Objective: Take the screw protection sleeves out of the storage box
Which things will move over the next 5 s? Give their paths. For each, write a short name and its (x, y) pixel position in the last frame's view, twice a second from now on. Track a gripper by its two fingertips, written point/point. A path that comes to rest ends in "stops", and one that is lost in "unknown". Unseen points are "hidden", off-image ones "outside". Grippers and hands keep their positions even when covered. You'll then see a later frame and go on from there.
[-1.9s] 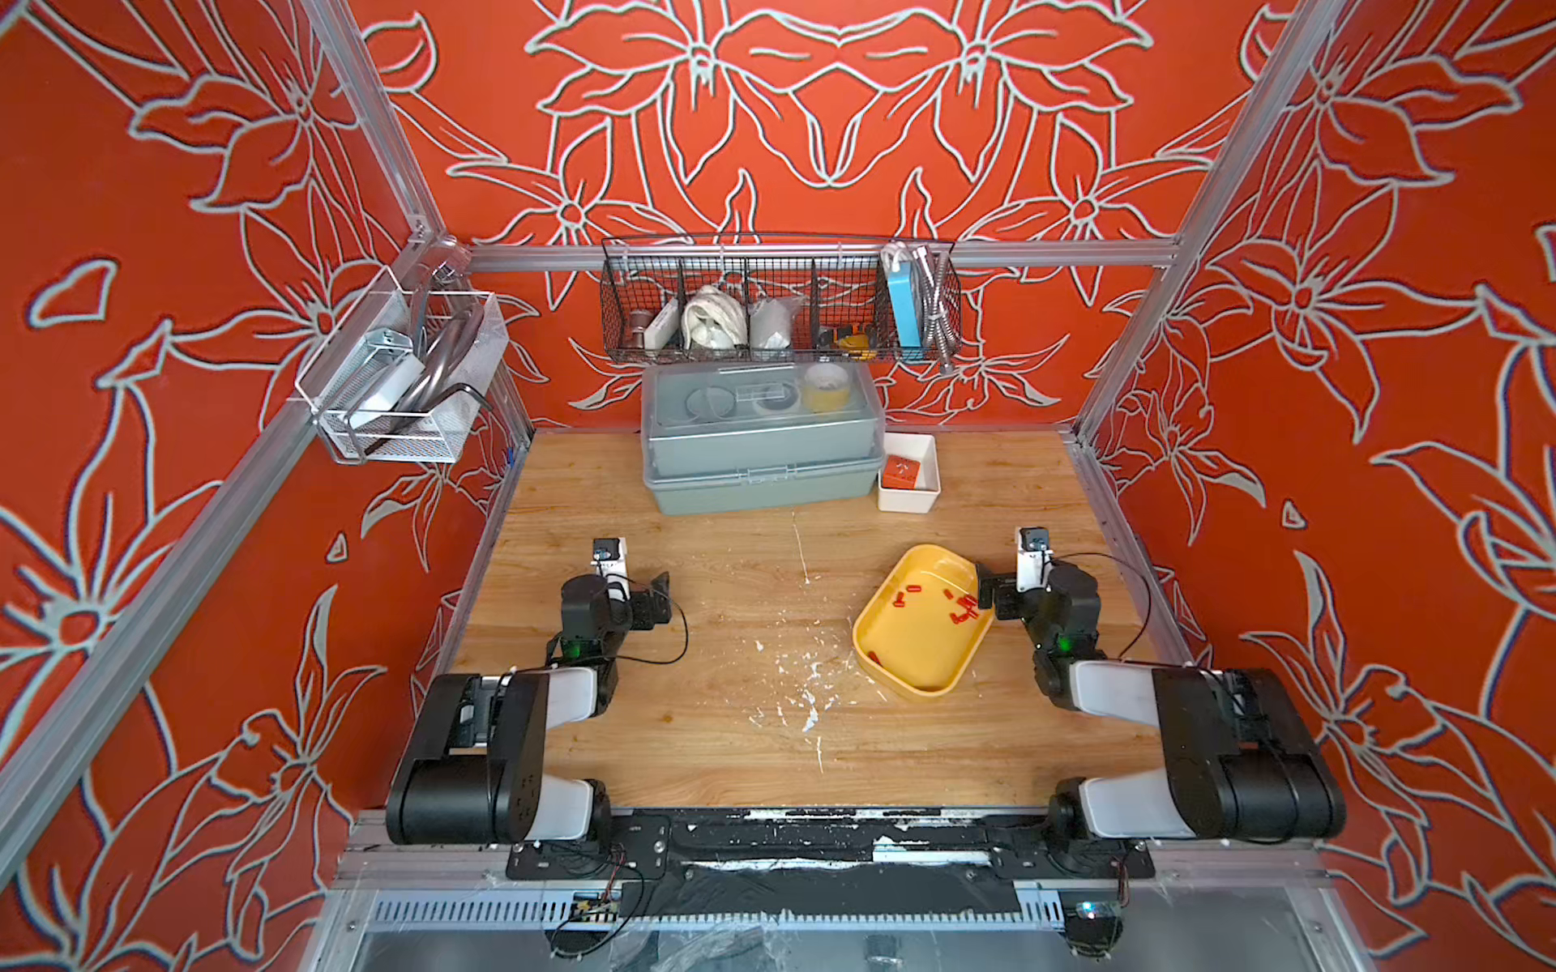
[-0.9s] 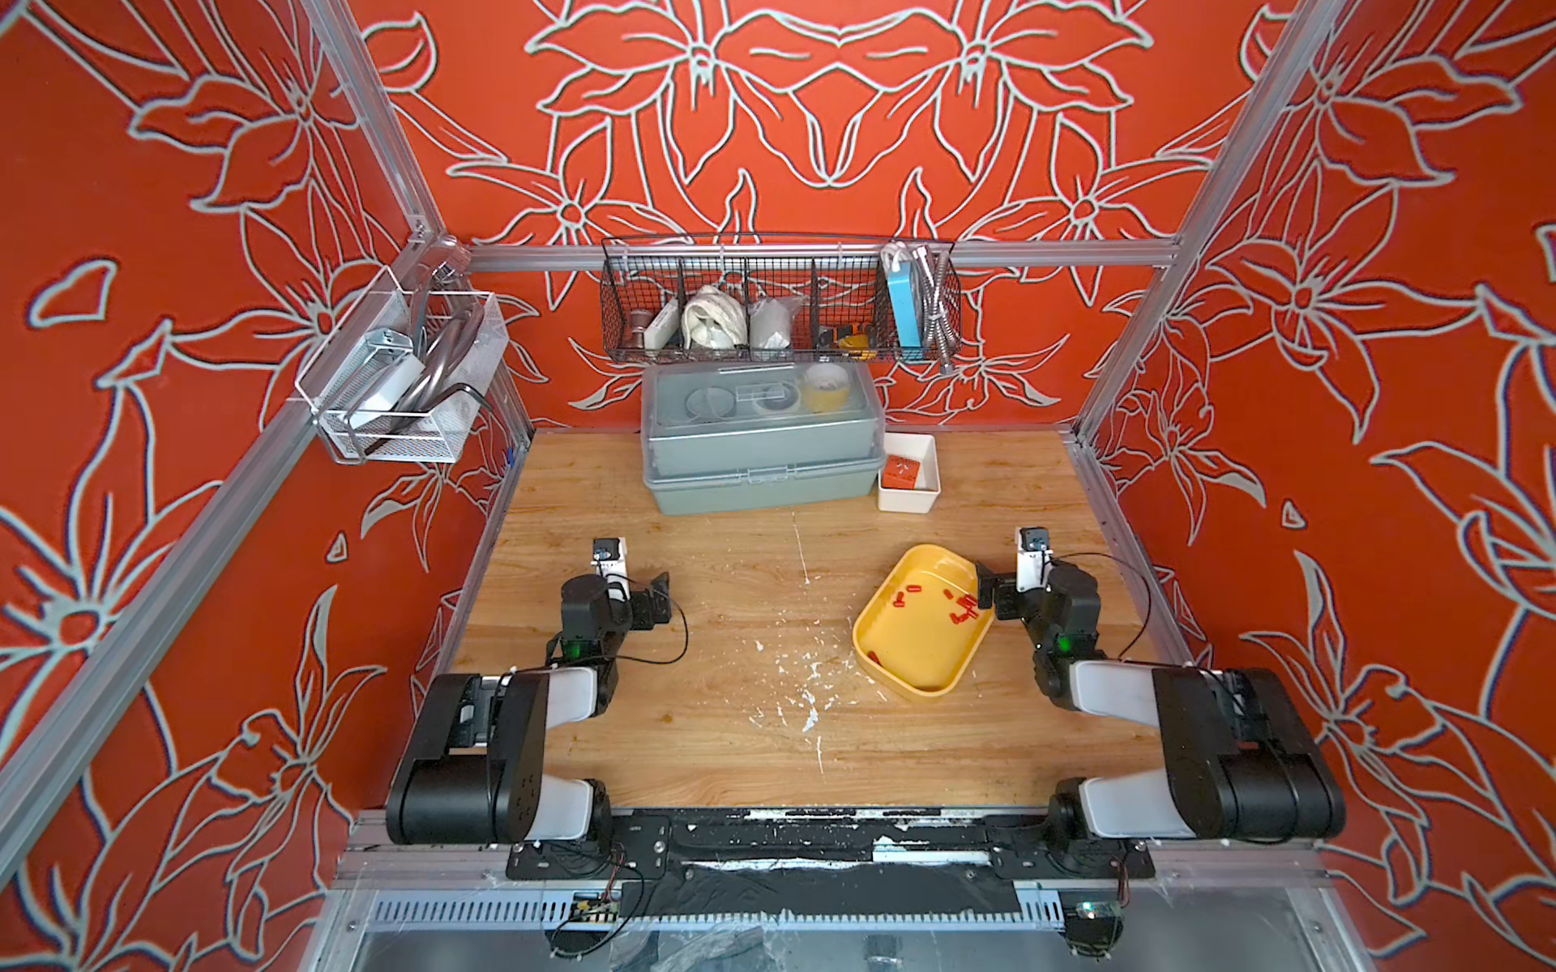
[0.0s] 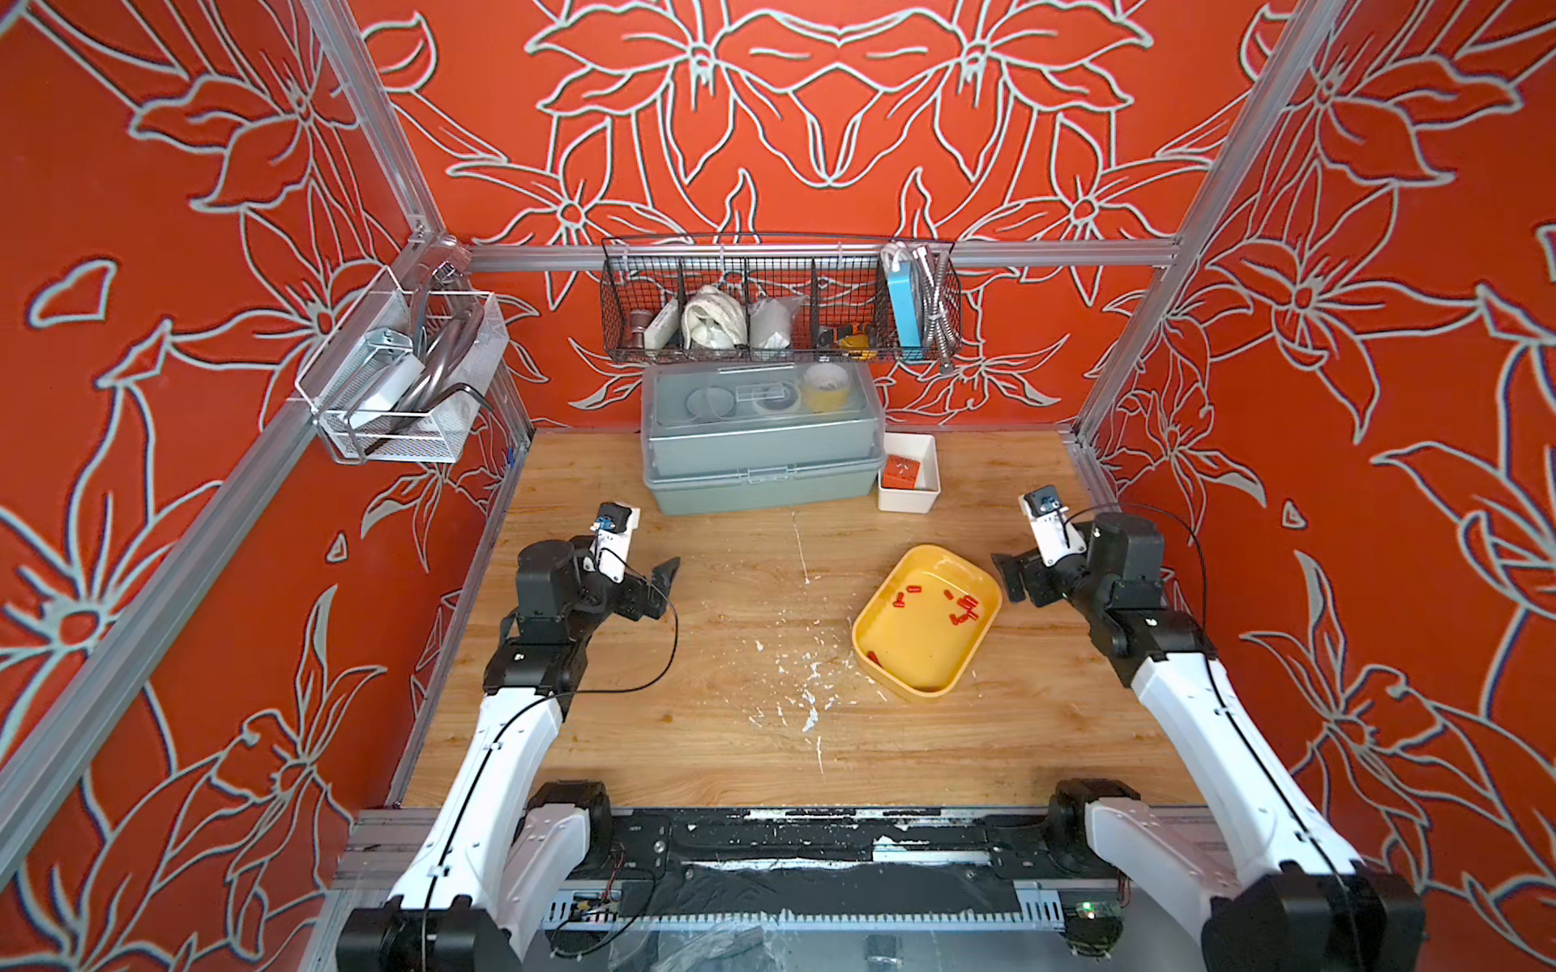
yellow storage tray: (924, 620) (924, 620) (924, 620) (917, 616) (889, 607) (896, 605) (927, 607) stops
small red sleeve: (900, 600) (900, 600) (900, 600) (890, 598) (856, 596) (858, 597) (882, 604) stops
small red sleeve: (912, 588) (912, 588) (912, 588) (904, 586) (857, 570) (858, 572) (880, 579) (885, 588) (871, 580) stops
small red sleeve: (951, 595) (951, 595) (951, 595) (943, 590) (892, 574) (884, 577) (901, 580) (907, 578) stops
small red sleeve: (965, 603) (965, 603) (965, 603) (956, 597) (914, 578) (914, 572) (930, 567) stops
small red sleeve: (960, 617) (960, 617) (960, 617) (951, 614) (915, 589) (921, 585) (941, 582) stops
robot's left gripper: (617, 538)/(676, 560) (706, 596)/(738, 648) (743, 628)/(764, 688) (744, 631)/(765, 691) (741, 631)/(762, 691) (739, 633)/(761, 694) (739, 634)/(761, 694) (739, 633)/(761, 694) (751, 618)/(770, 678) (783, 635)/(793, 693) (803, 633)/(819, 684)
robot's right gripper: (998, 553)/(1061, 528) (999, 641)/(1042, 602) (988, 637)/(1028, 613) (970, 630)/(1000, 620) (918, 595)/(941, 581) (931, 610)/(956, 591) (966, 602)/(988, 582) (952, 619)/(974, 603) (963, 609)/(989, 583) (942, 702)/(945, 650) (927, 704)/(926, 672)

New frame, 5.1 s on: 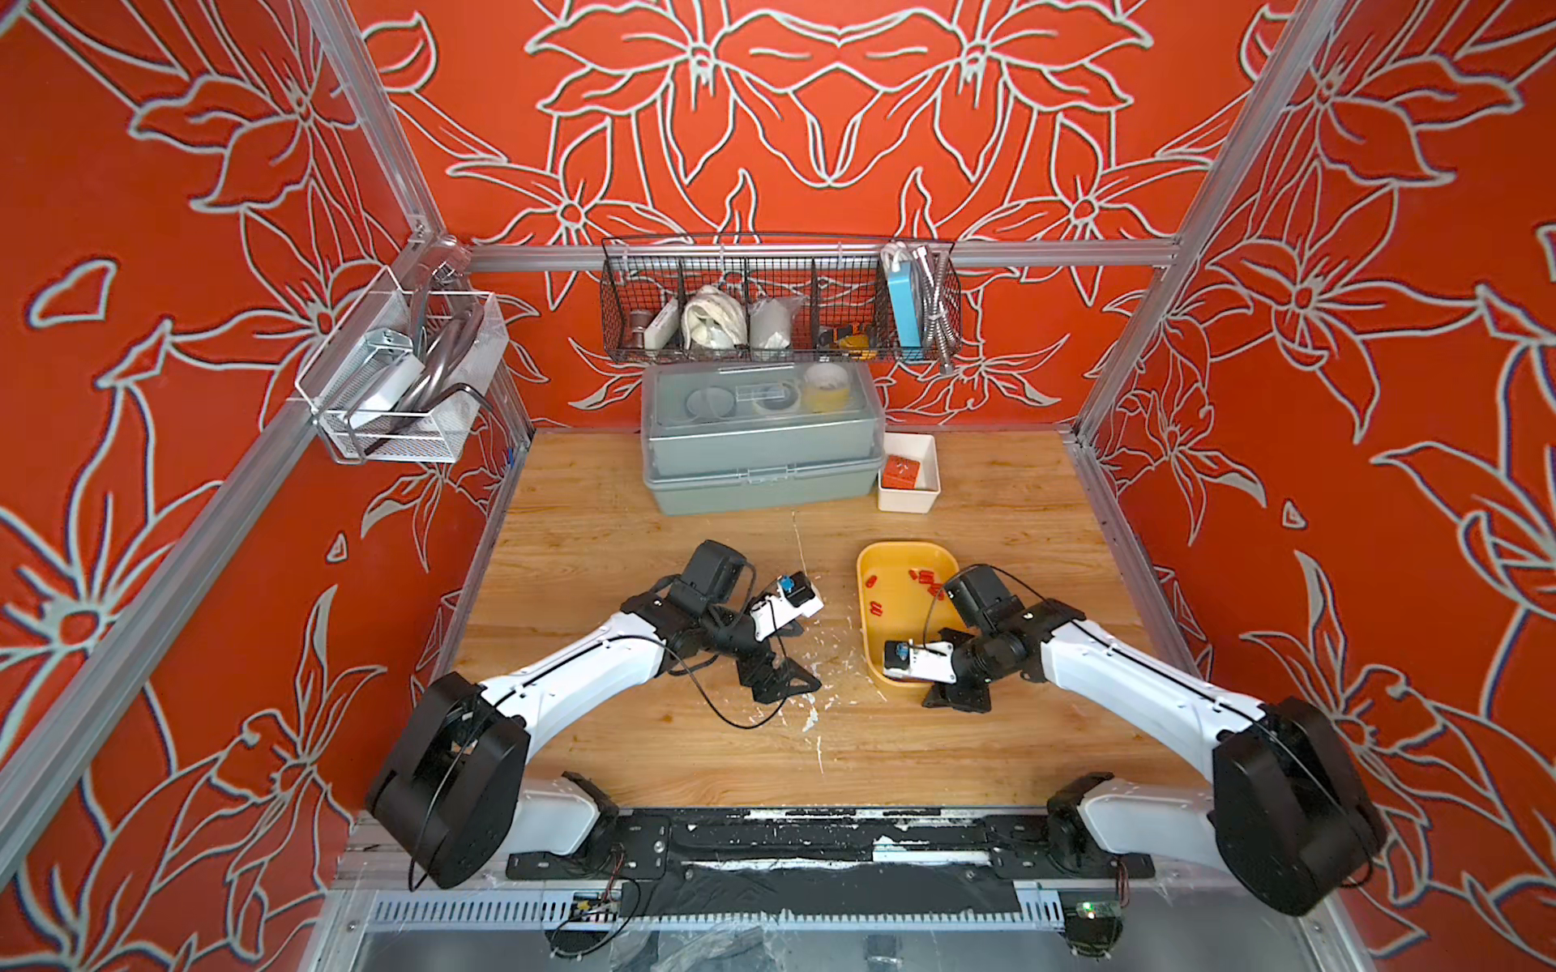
small red sleeve: (875, 607) (885, 605) (909, 612) (905, 590) (886, 581) (880, 581) (880, 581) hidden hidden hidden hidden
small red sleeve: (873, 581) (885, 576) (912, 590) (917, 595) (902, 583) (899, 581) (898, 581) hidden hidden hidden hidden
robot's left gripper: (803, 635)/(818, 686) (798, 627)/(813, 684) (788, 622)/(804, 679) (787, 625)/(803, 681) (787, 624)/(802, 681) (788, 625)/(803, 681) (805, 599)/(824, 650) (806, 592)/(829, 641) stops
robot's right gripper: (926, 702)/(924, 676) (929, 689)/(928, 684) (939, 684)/(938, 679) (940, 685)/(939, 680) (935, 699)/(933, 694) (934, 693)/(930, 666) (898, 615)/(912, 597) (883, 593)/(894, 588) (878, 589)/(890, 585) (878, 581)/(886, 579) (881, 575)/(883, 574)

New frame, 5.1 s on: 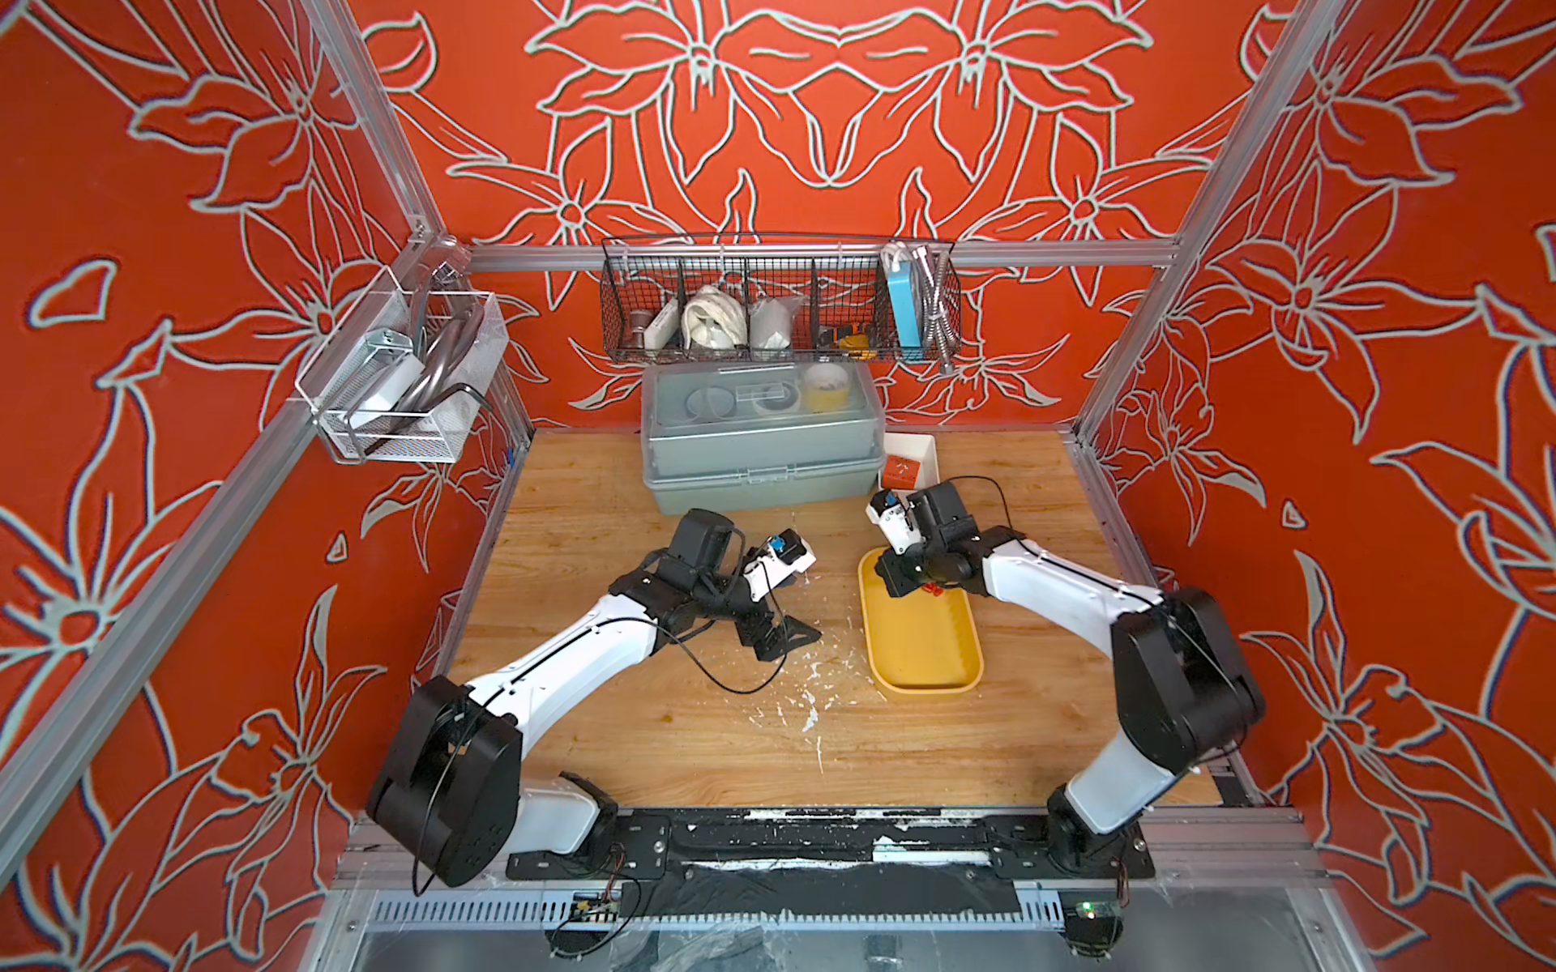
robot's left gripper: (795, 582)/(818, 635) (731, 557)/(764, 605) (713, 582)/(748, 629) (722, 587)/(752, 637) (780, 599)/(796, 654) (808, 612)/(823, 667) (807, 611)/(822, 667) (806, 612)/(820, 669) (805, 613)/(818, 671) (796, 604)/(814, 661) (757, 565)/(784, 619)
robot's right gripper: (879, 570)/(881, 569) (822, 595)/(823, 593) (796, 623)/(799, 620) (801, 616)/(810, 600) (893, 592)/(907, 575) (897, 577)/(912, 570) (889, 578)/(901, 576) (887, 579)/(898, 576) (887, 573)/(892, 572) (889, 567)/(891, 566) (871, 598)/(872, 596)

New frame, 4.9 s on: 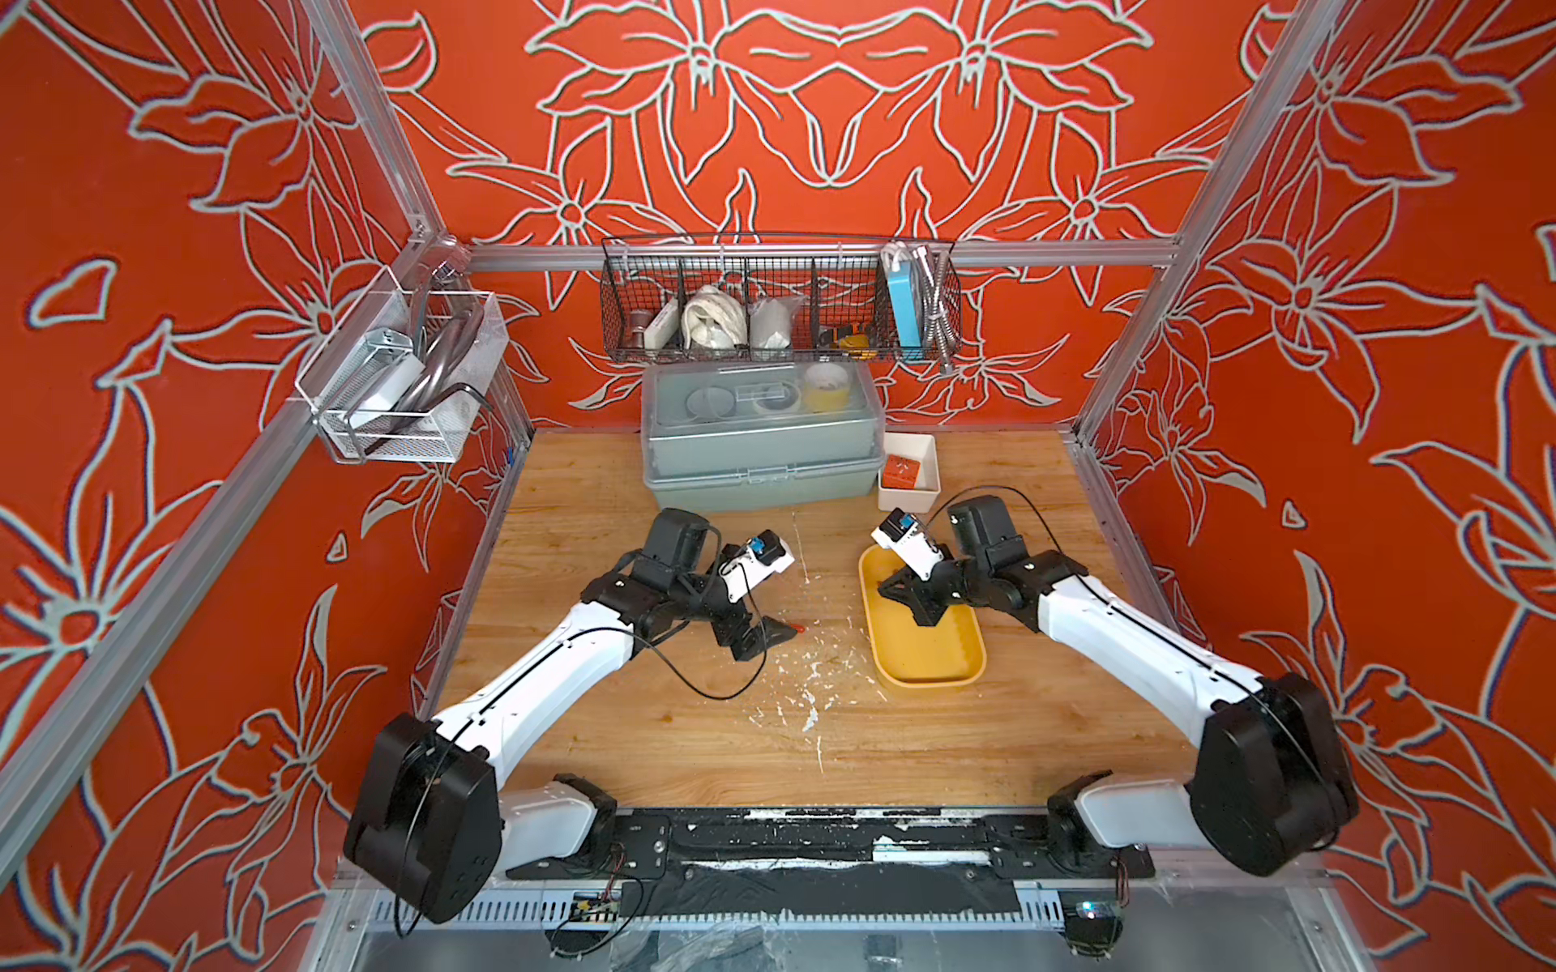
robot's left gripper: (770, 578)/(794, 633) (709, 535)/(748, 581) (706, 533)/(746, 578) (715, 538)/(751, 586) (750, 559)/(776, 608) (809, 597)/(822, 652) (805, 599)/(817, 658) (804, 599)/(816, 659) (802, 598)/(814, 660) (790, 591)/(804, 651) (751, 557)/(772, 614)
robot's right gripper: (882, 591)/(883, 589) (811, 604)/(812, 602) (793, 610)/(796, 606) (804, 601)/(812, 587) (901, 589)/(915, 571) (903, 587)/(914, 570) (893, 577)/(901, 565) (894, 581)/(902, 571) (894, 578)/(895, 576) (887, 572)/(888, 571) (844, 604)/(844, 602)

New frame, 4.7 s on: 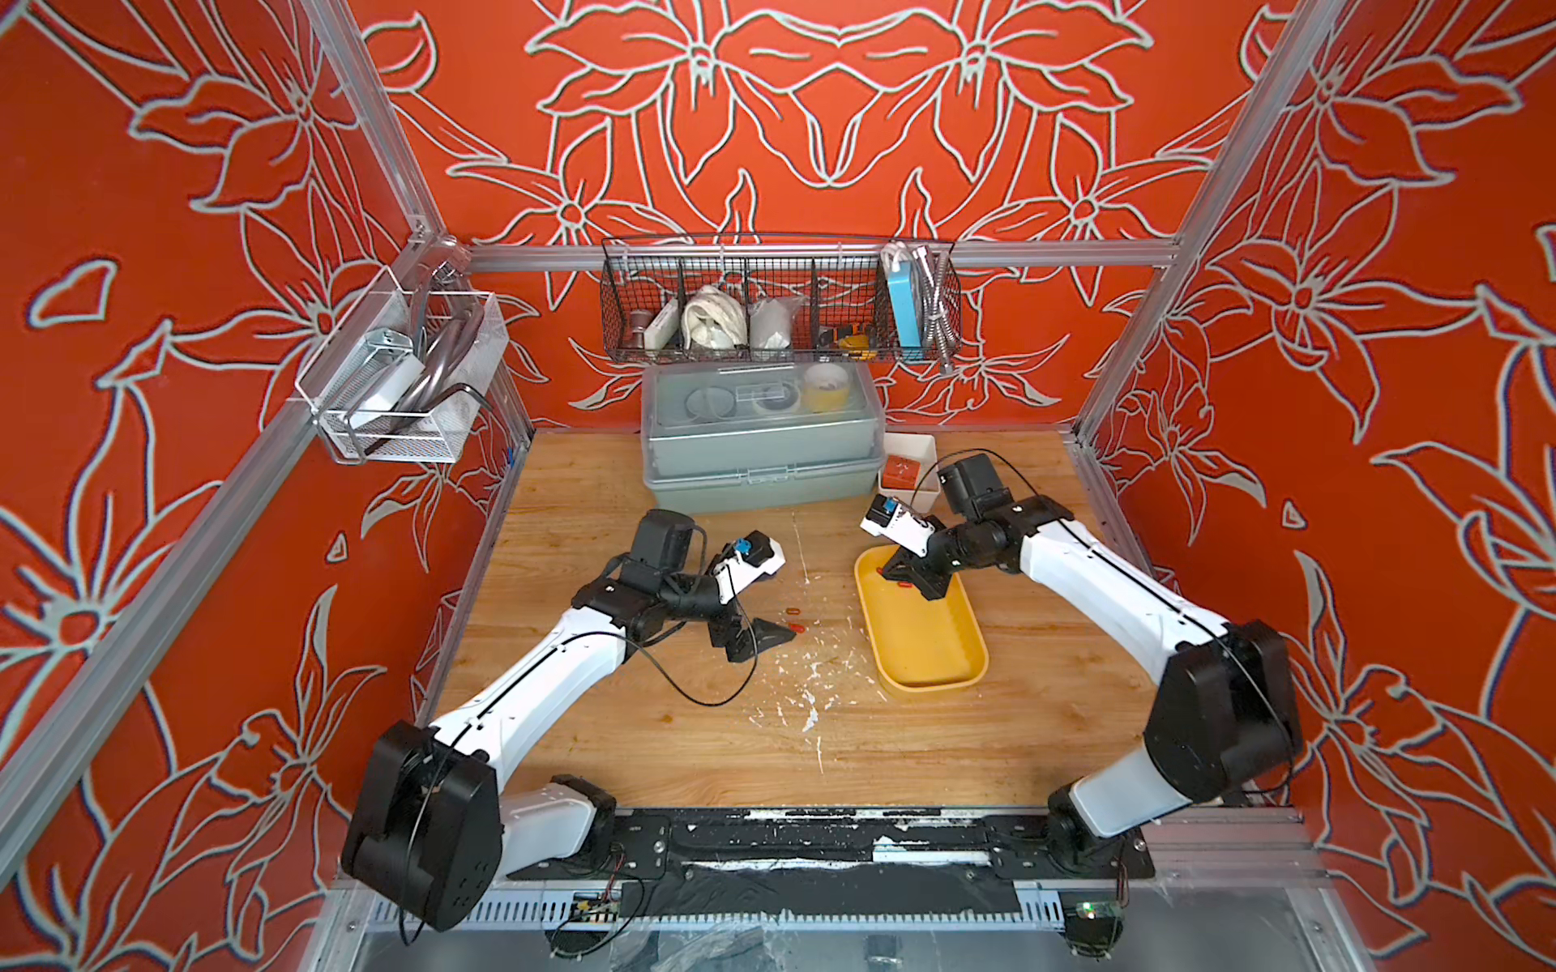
robot's left gripper: (775, 577)/(793, 635) (731, 547)/(757, 602) (727, 545)/(753, 599) (731, 547)/(755, 602) (769, 568)/(785, 626) (824, 607)/(833, 665) (818, 610)/(826, 672) (817, 609)/(825, 672) (816, 606)/(823, 670) (809, 596)/(819, 661) (748, 544)/(774, 601)
robot's right gripper: (884, 574)/(885, 573) (821, 614)/(821, 612) (815, 617)/(815, 615) (814, 614)/(819, 601) (872, 586)/(882, 566) (915, 601)/(926, 578) (903, 591)/(910, 578) (902, 590)/(906, 580) (902, 586)/(903, 584) (904, 587)/(905, 586) (853, 586)/(854, 584)

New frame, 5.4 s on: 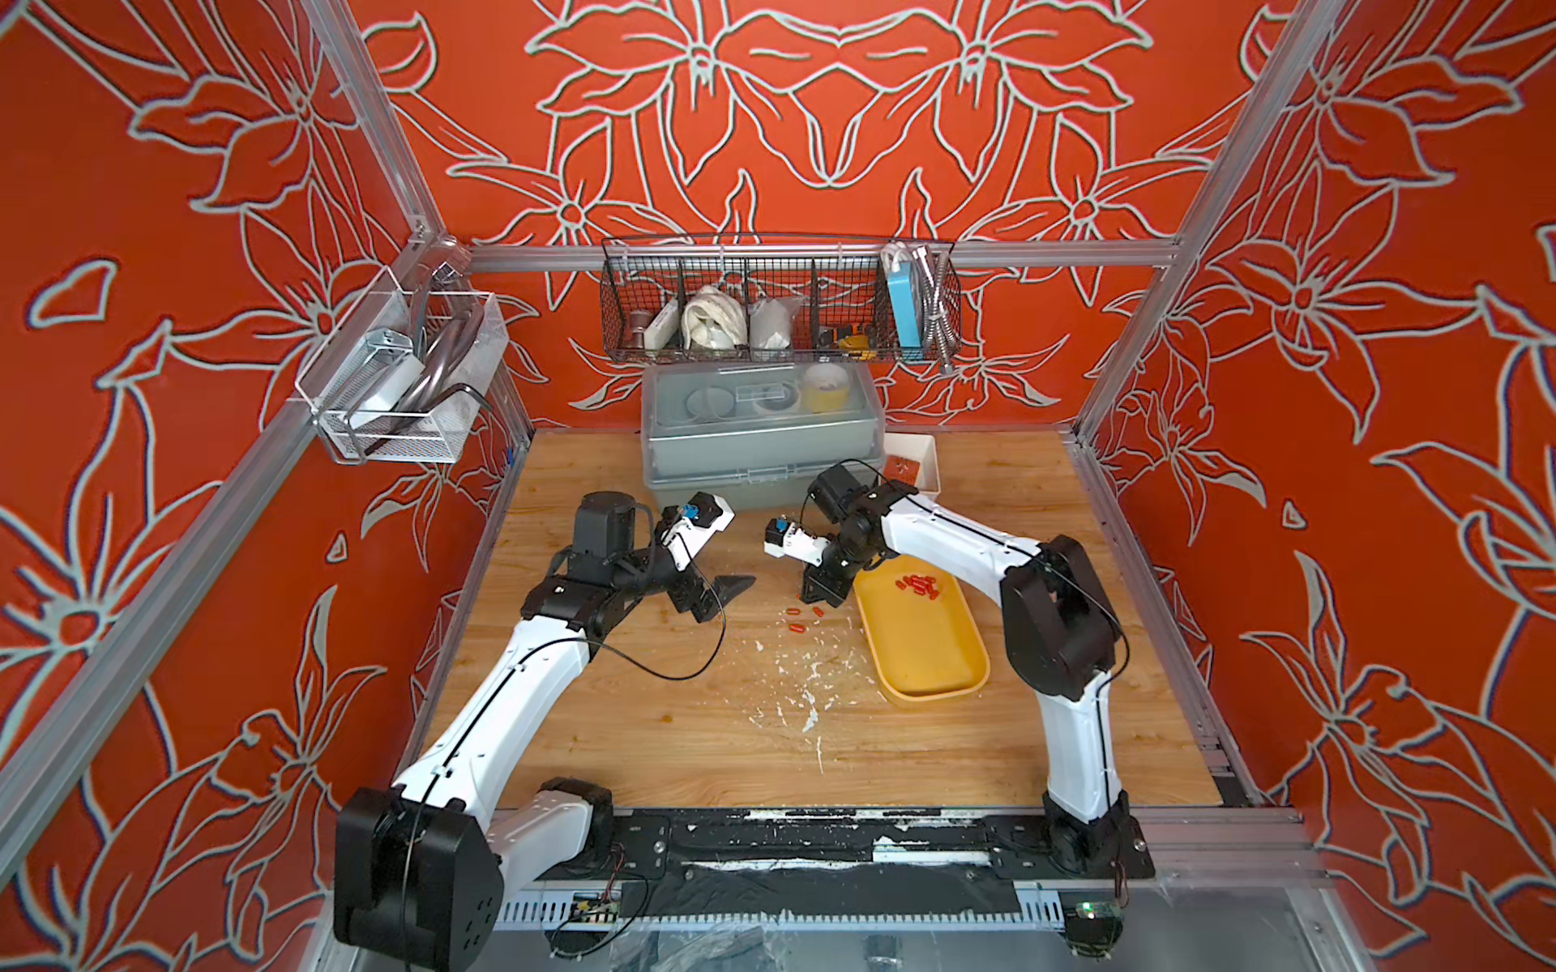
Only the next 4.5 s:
robot's left gripper: (718, 526)/(752, 579) (727, 531)/(756, 585) (743, 548)/(765, 604) (804, 595)/(818, 651) (822, 604)/(838, 661) (828, 603)/(844, 661) (826, 605)/(841, 665) (823, 604)/(838, 667) (798, 572)/(817, 634) (737, 524)/(767, 578)
robot's right gripper: (806, 598)/(806, 596) (798, 596)/(802, 591) (806, 574)/(815, 560) (903, 594)/(916, 576) (906, 595)/(918, 579) (897, 585)/(904, 577) (896, 588)/(901, 583) (898, 585)/(899, 583) (906, 567)/(907, 566) (842, 584)/(843, 582)

